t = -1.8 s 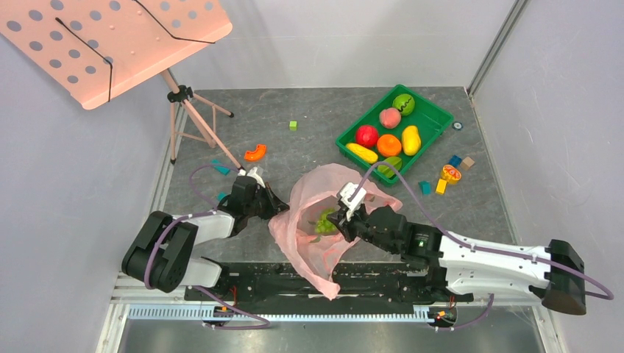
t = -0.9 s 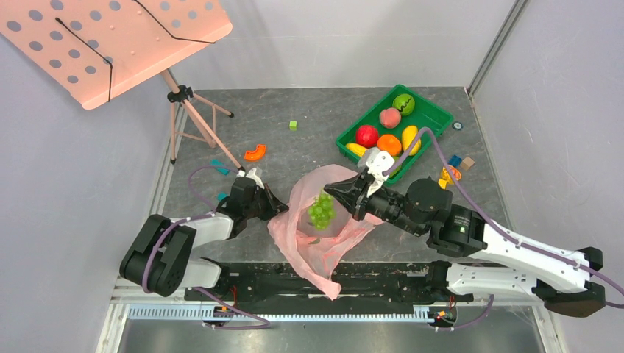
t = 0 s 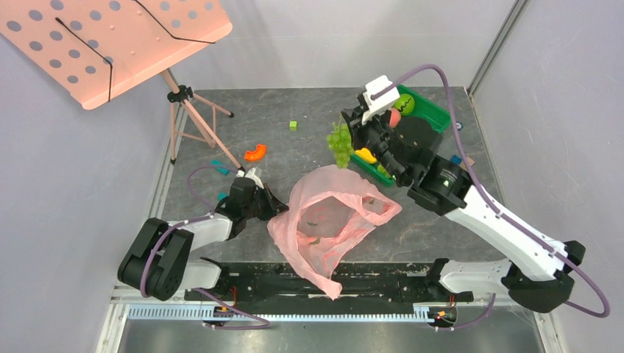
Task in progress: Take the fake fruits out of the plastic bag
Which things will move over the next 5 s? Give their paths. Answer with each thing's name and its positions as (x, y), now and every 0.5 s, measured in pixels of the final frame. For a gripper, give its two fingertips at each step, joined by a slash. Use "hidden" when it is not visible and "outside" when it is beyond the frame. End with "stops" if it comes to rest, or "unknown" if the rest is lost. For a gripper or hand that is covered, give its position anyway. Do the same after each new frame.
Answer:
green grape bunch: (339, 144) (367, 123) (393, 131) (424, 135) (429, 130) (427, 123) (425, 115) (419, 113) (401, 124) (393, 130) (393, 130)
robot's left gripper: (288, 207)/(288, 207) (282, 204)/(282, 204) (270, 205)/(270, 205) stops
robot's right gripper: (344, 109)/(344, 109) (382, 100)/(382, 100) (408, 103)/(408, 103) (428, 101)/(428, 101) (434, 95)/(434, 95) (431, 87)/(431, 87) (433, 74)/(433, 74) (427, 86)/(427, 86) (400, 116)/(401, 116) (385, 113)/(402, 112) (352, 152)/(361, 146)

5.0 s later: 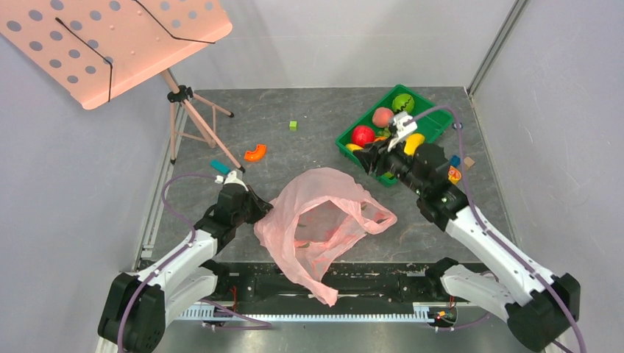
pink plastic bag: (318, 227) (319, 228) (319, 229) (320, 228) (323, 228) (333, 225) (342, 223) (340, 223) (337, 224) (335, 224) (331, 223)
robot's left gripper: (271, 206)/(271, 206) (274, 204)/(276, 203) (267, 190)/(277, 184) (281, 164)/(290, 159) (303, 152)/(309, 149) (320, 159)/(325, 158) (306, 184)/(312, 183) (288, 166)/(296, 164) (285, 193)/(286, 193) (287, 204)/(287, 204) (294, 205)/(294, 205)
robot's right gripper: (353, 151)/(362, 145) (322, 214)/(323, 211) (324, 225)/(327, 221) (312, 252)/(312, 248) (316, 229)/(318, 228) (322, 213)/(328, 210) (318, 216)/(329, 211) (314, 220)/(331, 212) (312, 221)/(328, 214) (308, 220)/(326, 214) (298, 215)/(317, 210)

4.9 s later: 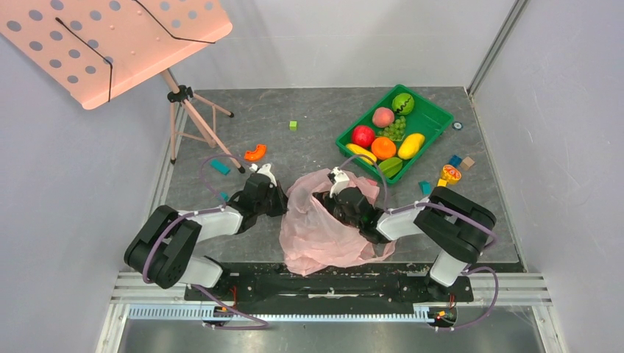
pink plastic bag: (331, 223) (330, 220) (336, 222) (343, 223) (346, 222) (349, 221) (331, 208) (320, 203) stops
dark green avocado: hidden hidden hidden hidden (353, 200) (365, 197) (384, 186) (387, 171) hidden hidden hidden
robot's left gripper: (294, 205)/(294, 205) (297, 204)/(297, 204) (299, 205)/(299, 205) (300, 207)/(300, 207) (300, 207)/(300, 207) (300, 206)/(300, 206) (282, 198)/(282, 198) (261, 197)/(261, 197) (259, 198)/(262, 196) (256, 200)/(266, 195) (254, 201)/(265, 196)
robot's right gripper: (299, 215)/(318, 210) (291, 211)/(309, 205) (297, 210)/(307, 206) (316, 209)/(328, 204) (340, 212)/(354, 206) (357, 210)/(371, 204) (372, 197)/(388, 192) (381, 179)/(400, 176) (389, 156)/(408, 155) (403, 138)/(419, 140) (397, 121)/(412, 123)

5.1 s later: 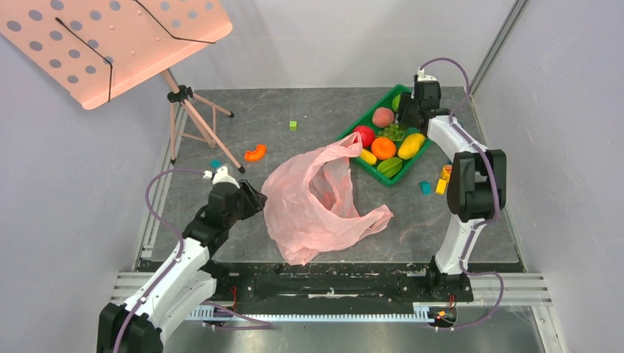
pink plastic bag: (318, 202) (318, 202) (318, 202) (318, 202) (319, 202) (321, 196) (304, 170) (322, 175) (337, 181) (320, 190) (312, 192)
robot's left gripper: (254, 202)/(265, 197) (253, 203)/(265, 198) (250, 205)/(266, 197) (253, 213)/(270, 205) (263, 202)/(271, 198) (270, 187)/(270, 187) (263, 121)/(263, 121) (319, 136)/(319, 136) (304, 141)/(304, 141) (269, 158)/(286, 156) (252, 163)/(279, 159)
robot's right gripper: (400, 119)/(415, 121) (409, 123)/(422, 127) (404, 124)/(425, 130) (415, 110)/(440, 117) (421, 107)/(448, 112) (421, 122)/(448, 126) (421, 137)/(449, 141) (422, 143)/(451, 147) (421, 147)/(449, 151) (422, 150)/(451, 154) (419, 165)/(448, 168)

